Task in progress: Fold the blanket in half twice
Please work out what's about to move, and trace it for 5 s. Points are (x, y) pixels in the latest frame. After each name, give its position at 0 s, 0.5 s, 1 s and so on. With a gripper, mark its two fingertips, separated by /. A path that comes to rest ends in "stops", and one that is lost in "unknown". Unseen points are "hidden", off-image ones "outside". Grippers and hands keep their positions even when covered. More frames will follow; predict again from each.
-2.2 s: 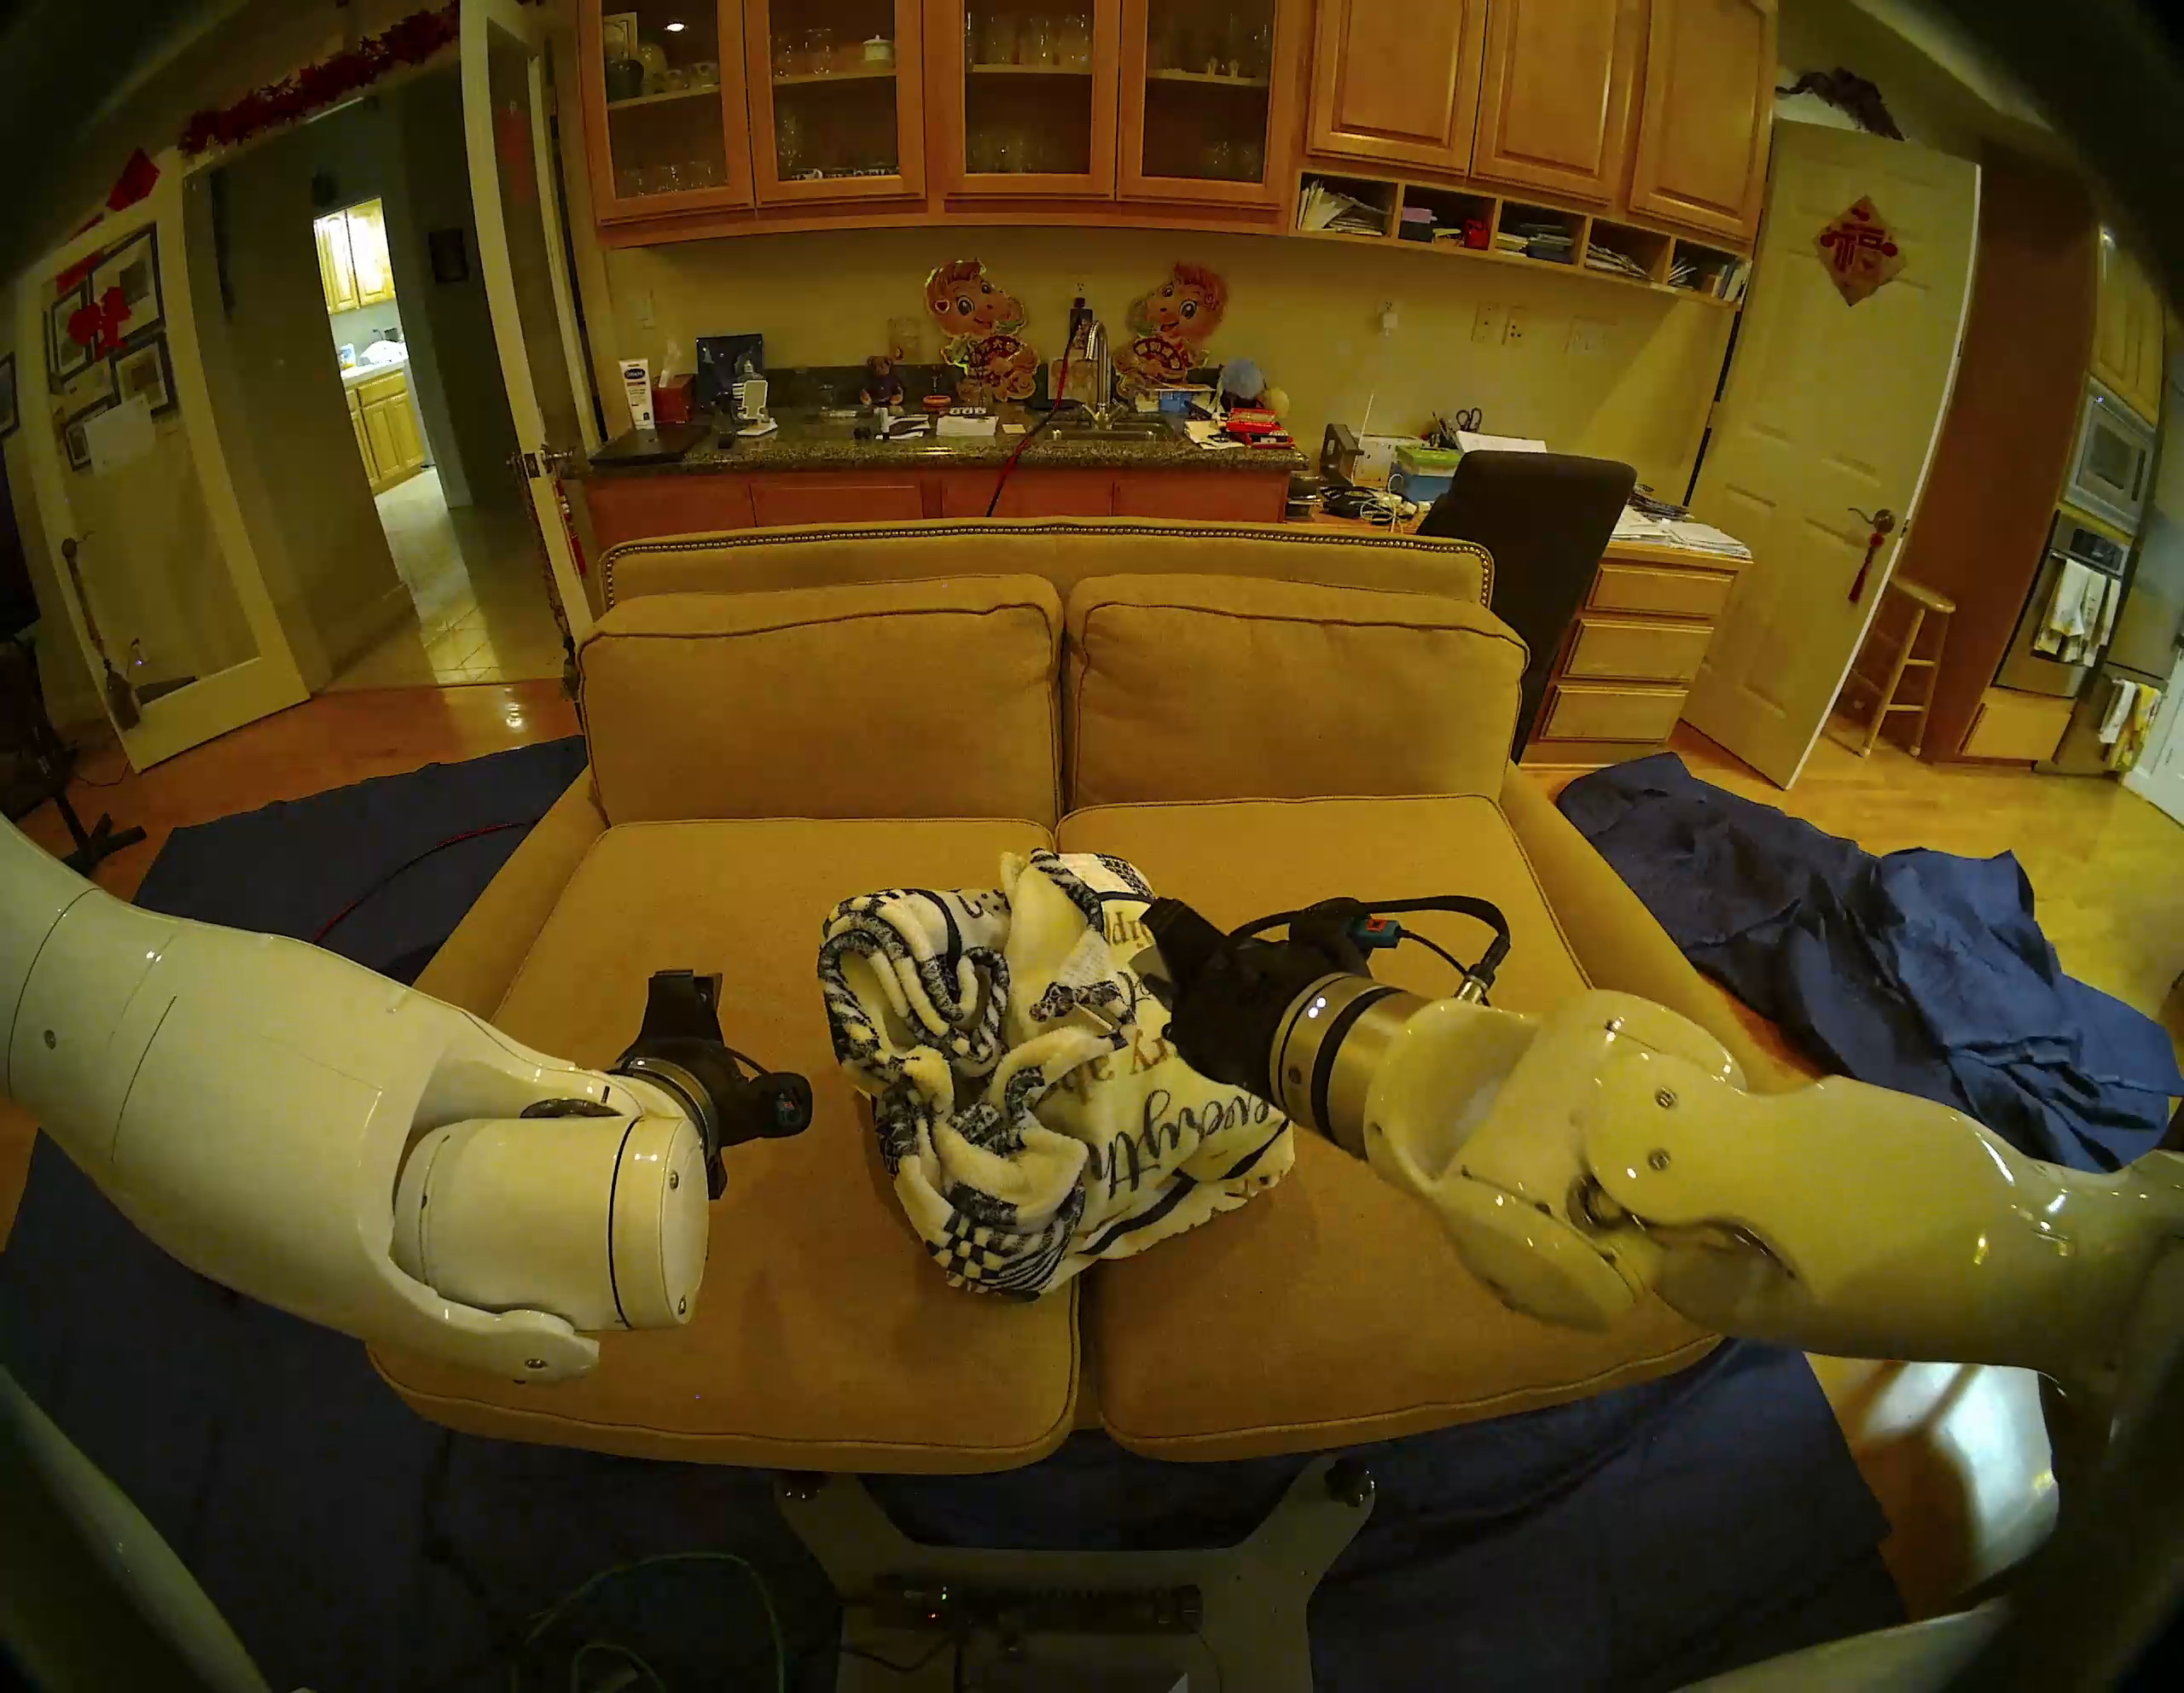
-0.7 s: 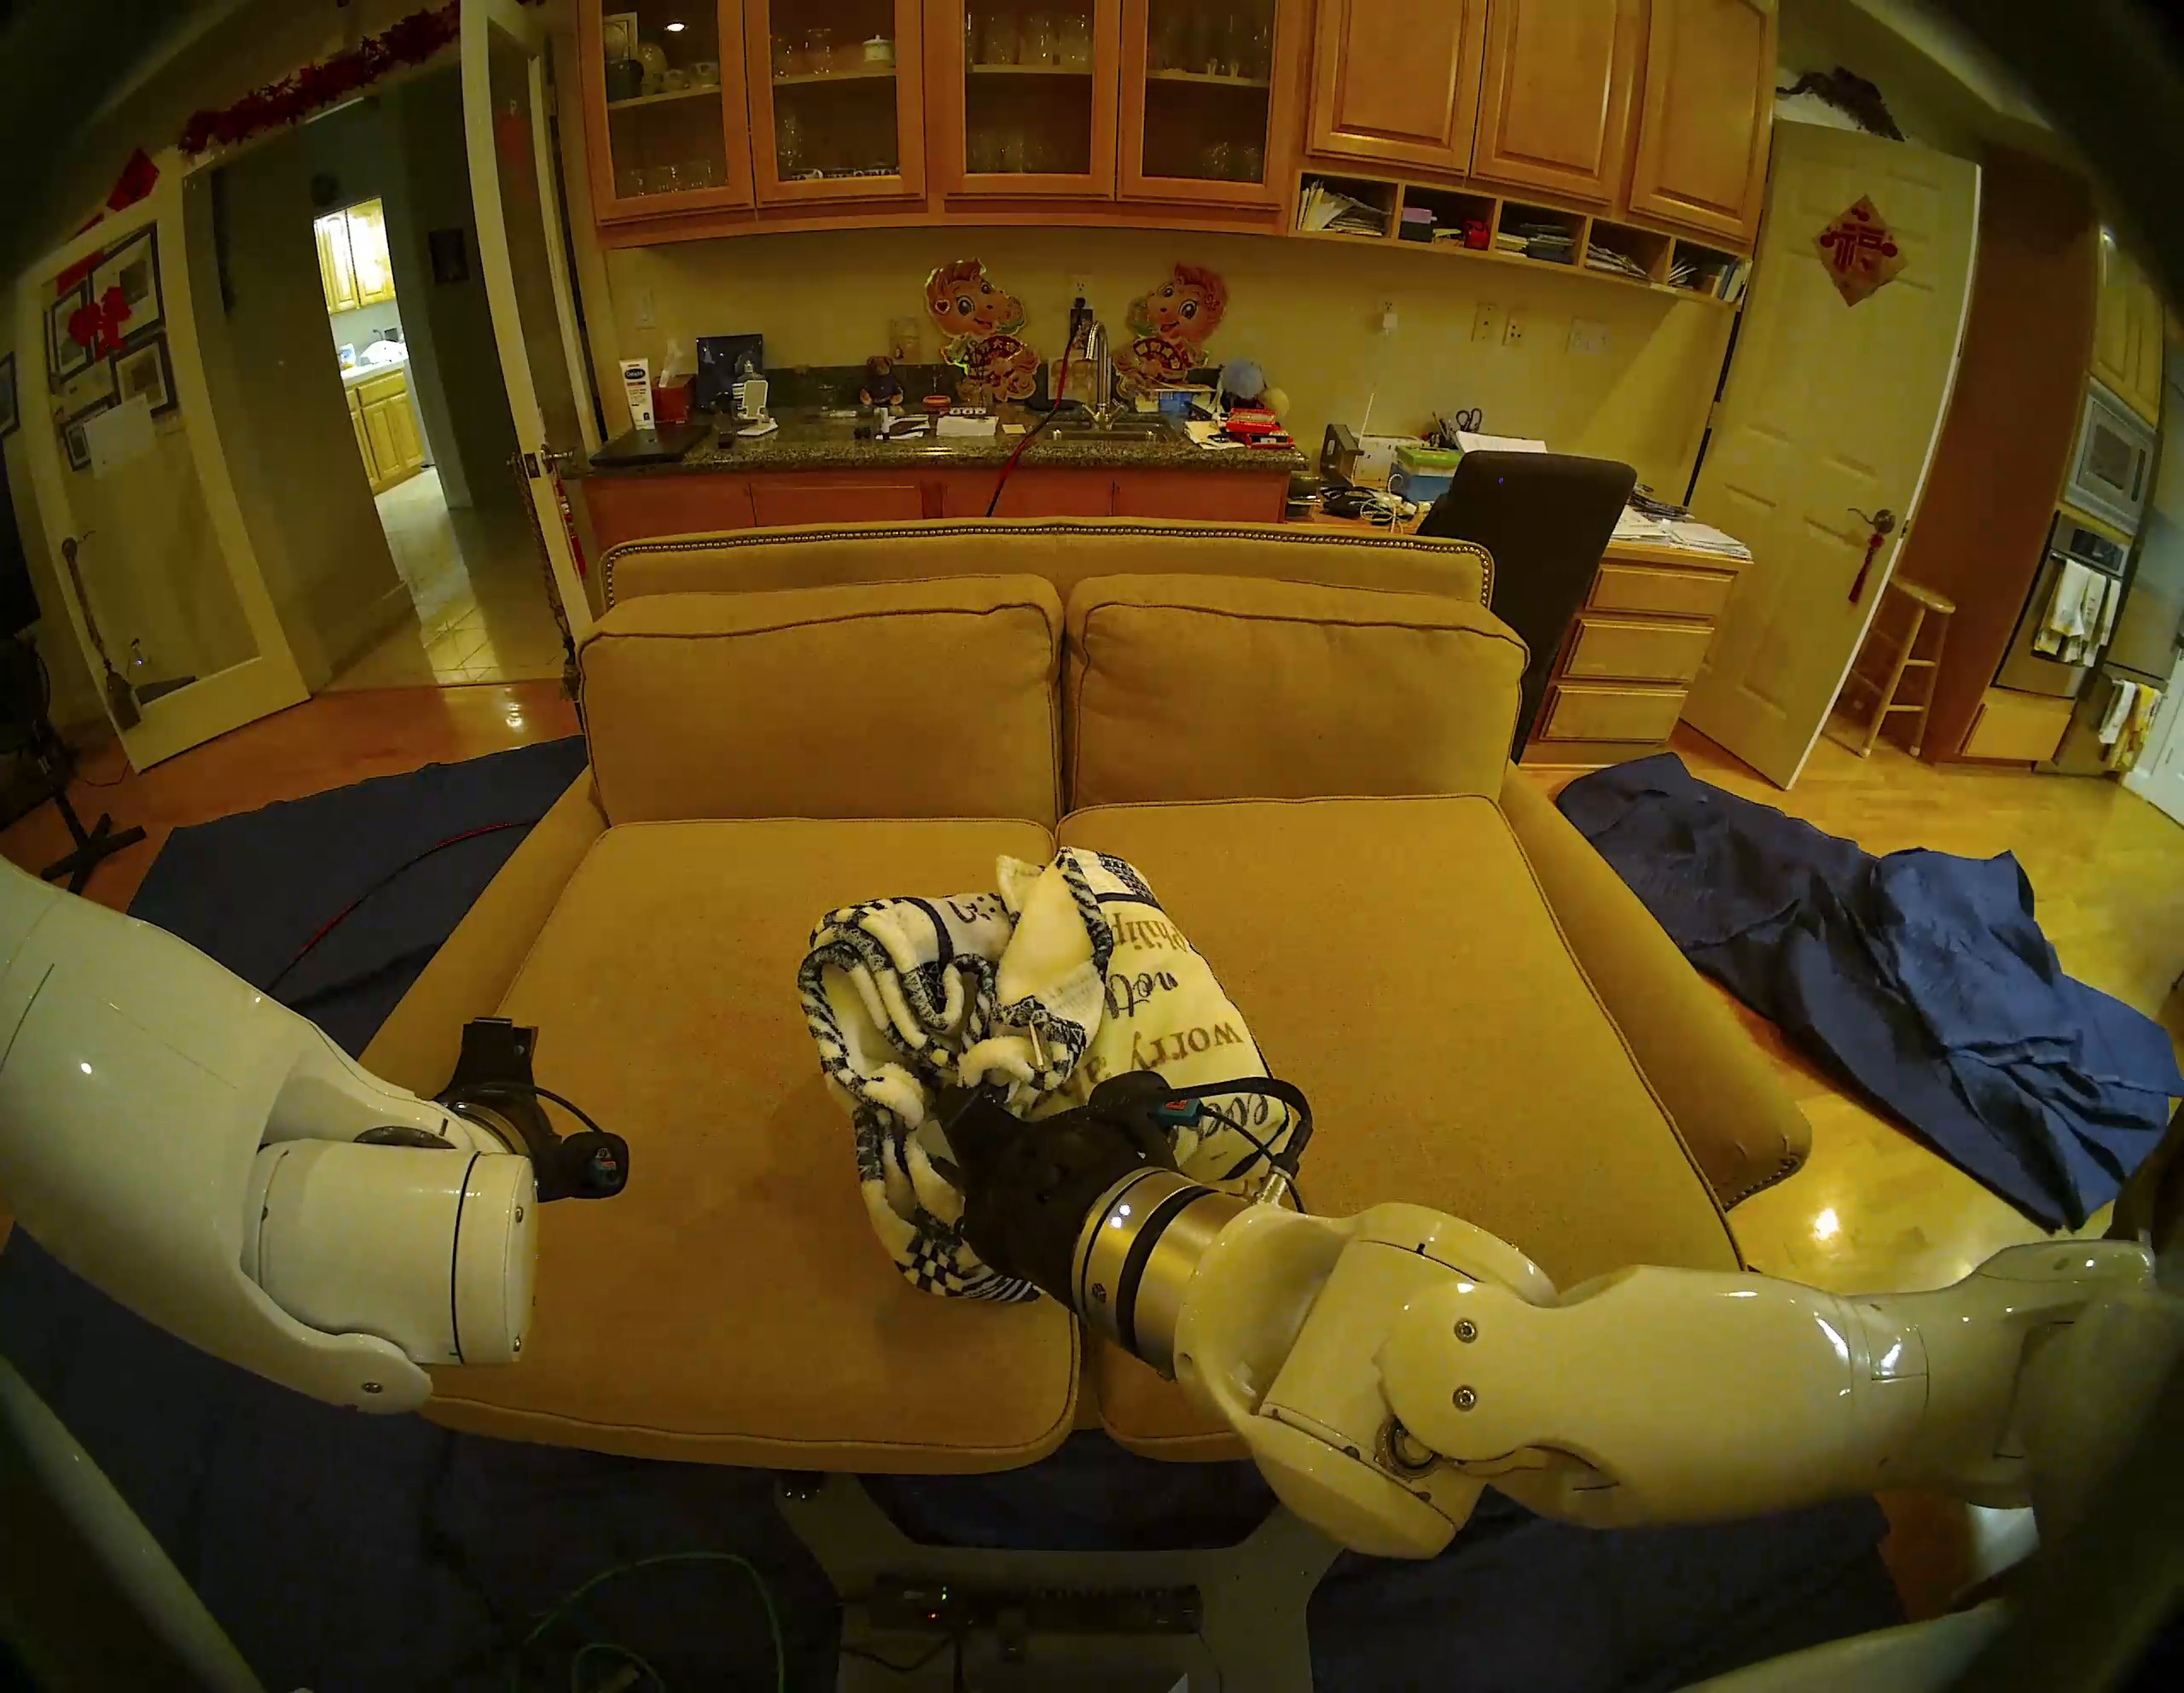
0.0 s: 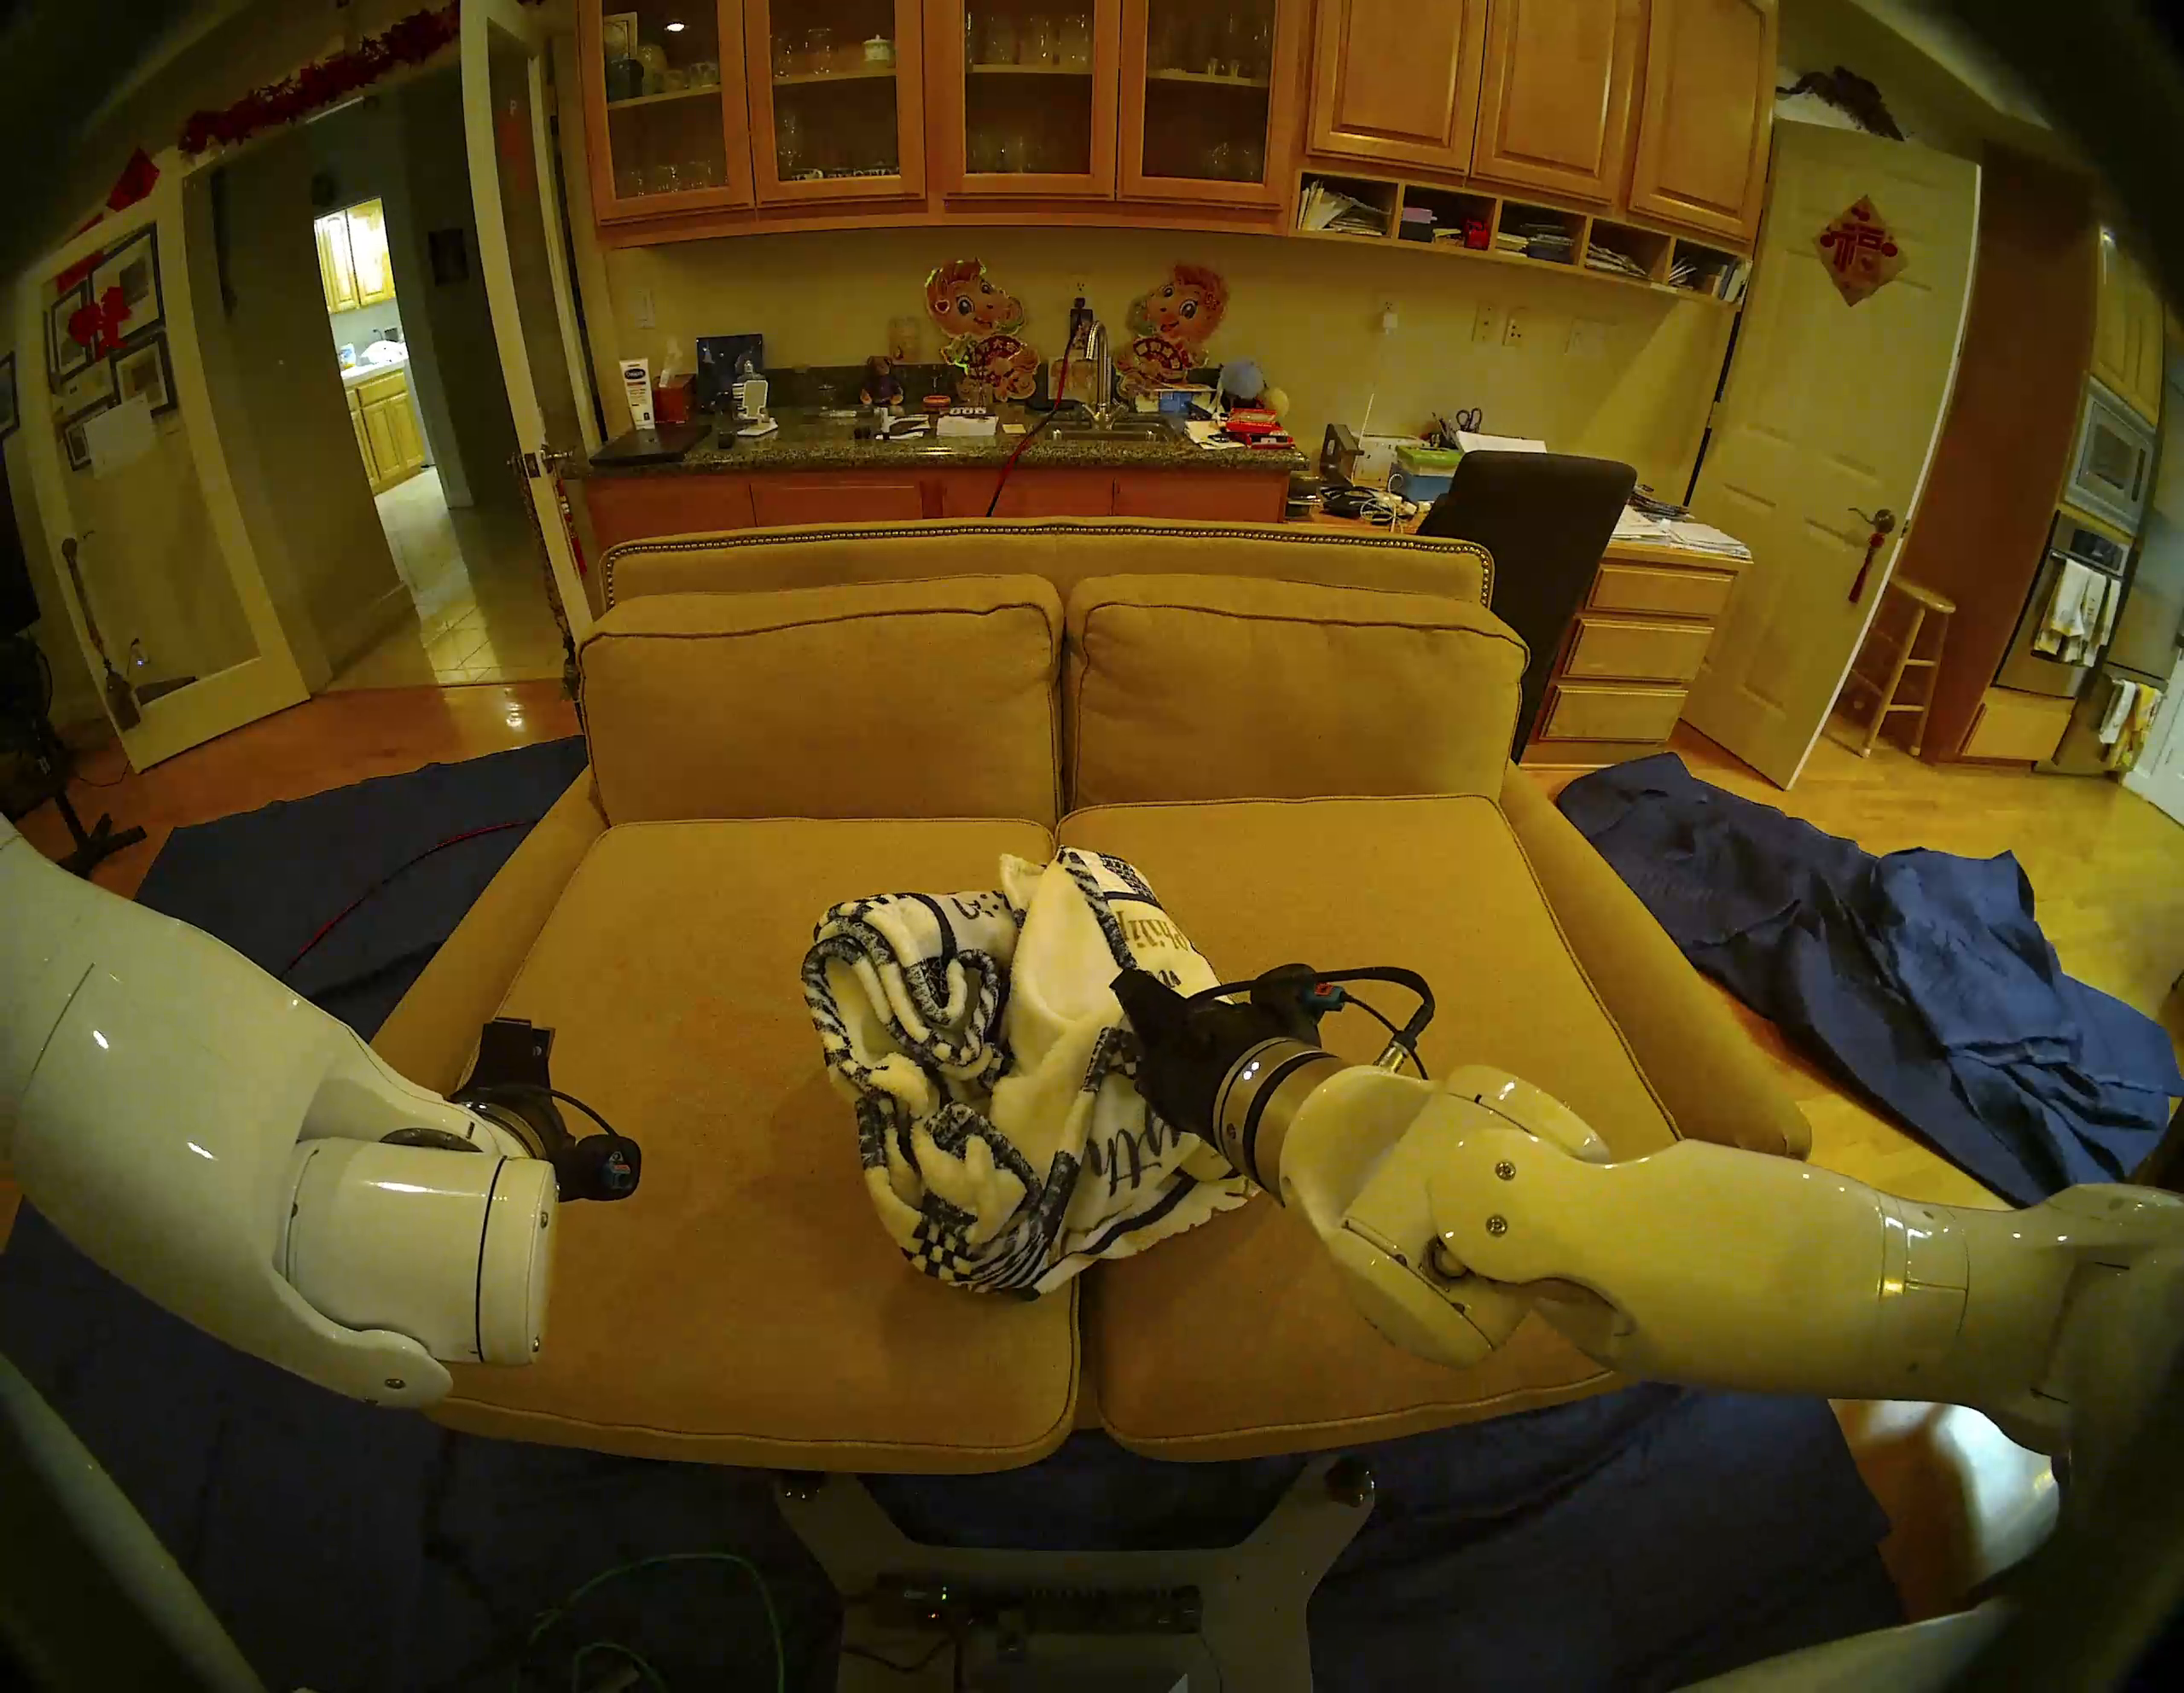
robot's left gripper: (523, 1065)/(508, 1187) (530, 1080)/(515, 1198) (542, 1095)/(528, 1211) (538, 1118)/(524, 1237) (525, 1139)/(512, 1259) (512, 1151)/(501, 1272) (528, 1108)/(517, 1226) (547, 1107)/(534, 1223) (550, 1123)/(537, 1240) (545, 1141)/(531, 1259) (536, 1149)/(522, 1267)
robot's right gripper: (1151, 1036)/(1149, 1034) (1186, 936)/(1184, 934) (1162, 990)/(1161, 988) (1066, 1058)/(1064, 1056) (931, 1118)/(930, 1116) (804, 1107)/(802, 1104) (1013, 1045)/(1011, 1042) (1114, 1073)/(1112, 1071) (1086, 1126)/(1084, 1124) (989, 1120)/(987, 1118) (869, 1102)/(867, 1100)

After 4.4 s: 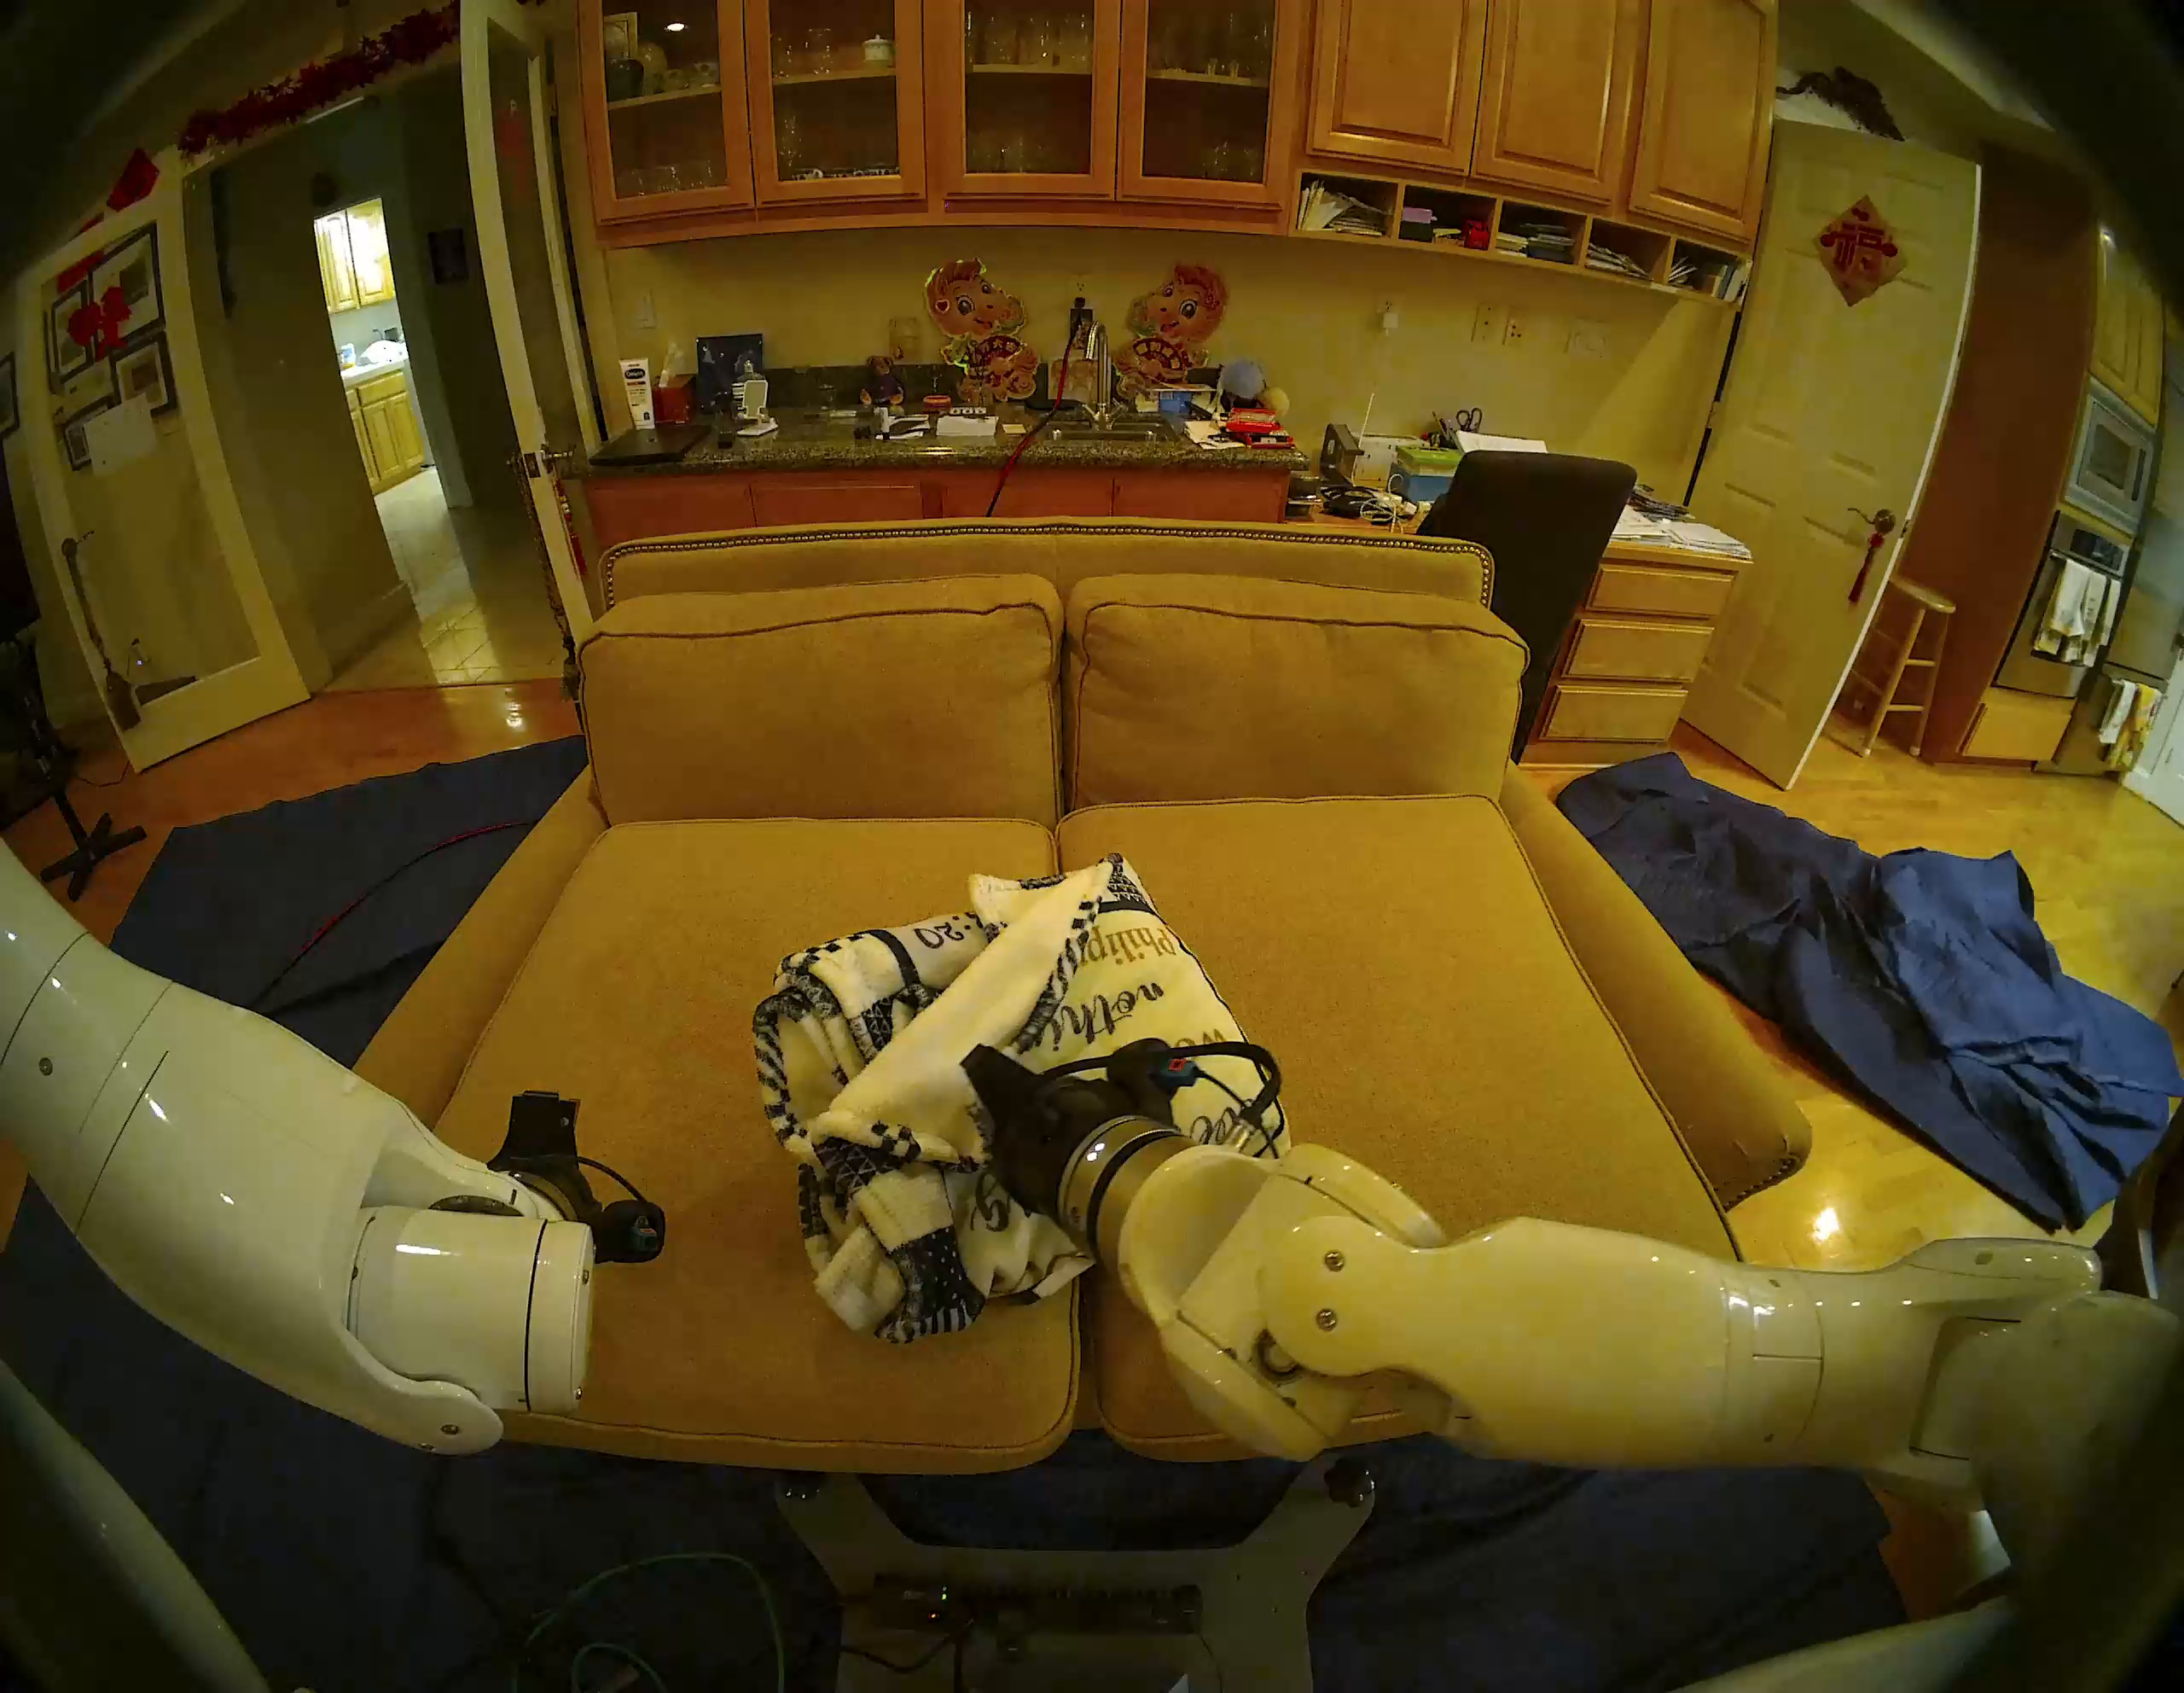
robot's left gripper: (550, 1136)/(536, 1253) (537, 1149)/(523, 1268) (537, 1153)/(522, 1273) (649, 1019)/(631, 1137) (797, 860)/(777, 981) (829, 852)/(827, 976) (880, 914)/(881, 919) (980, 954)/(980, 958) (995, 998)/(996, 1002) (985, 1022)/(985, 1026) (891, 1084)/(891, 1088)
robot's right gripper: (1011, 1113)/(1010, 1111) (898, 1117)/(897, 1115) (811, 1076)/(809, 1073) (931, 917)/(929, 915) (1137, 905)/(1137, 903) (1225, 890)/(1225, 888) (1244, 890)/(1244, 887) (1270, 896)/(1270, 894) stops

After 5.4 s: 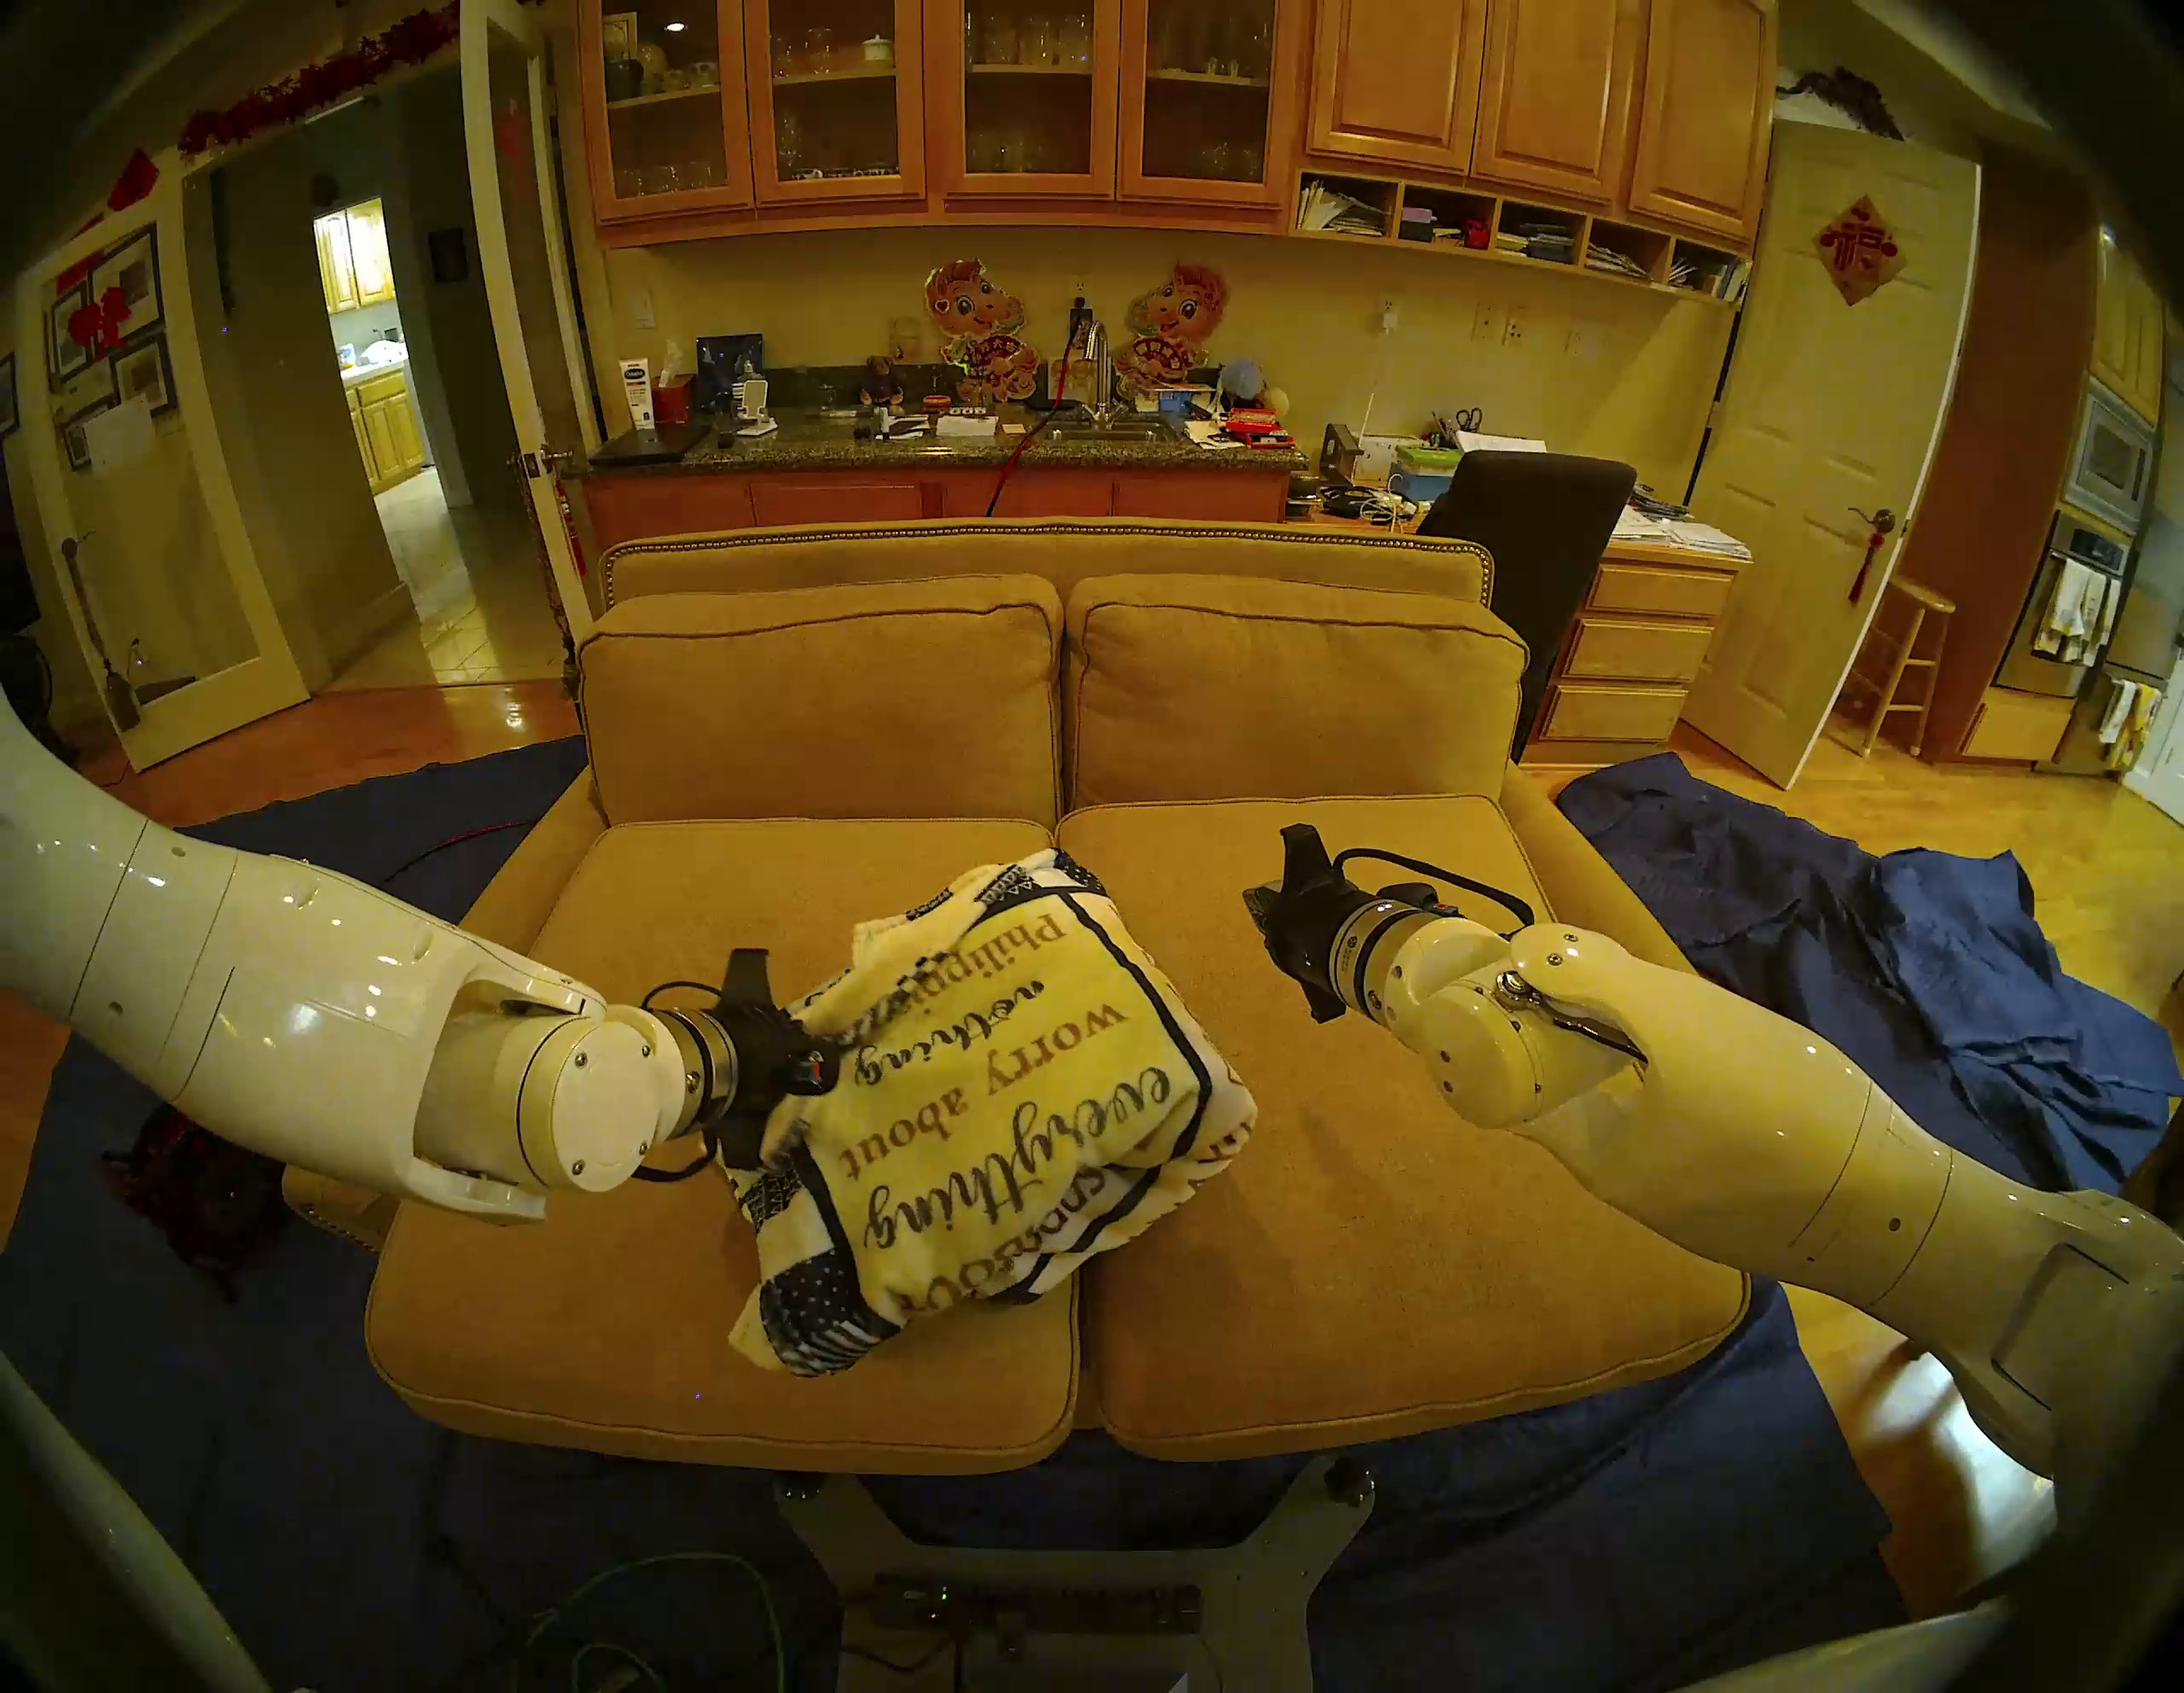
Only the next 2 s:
robot's left gripper: (791, 1045)/(791, 1049) (695, 984)/(695, 988) (740, 894)/(740, 898) stops
robot's right gripper: (1271, 907)/(1271, 905) (1278, 920)/(1278, 917) (1284, 915)/(1284, 912) (1298, 899)/(1298, 897) (1312, 957)/(1303, 860)

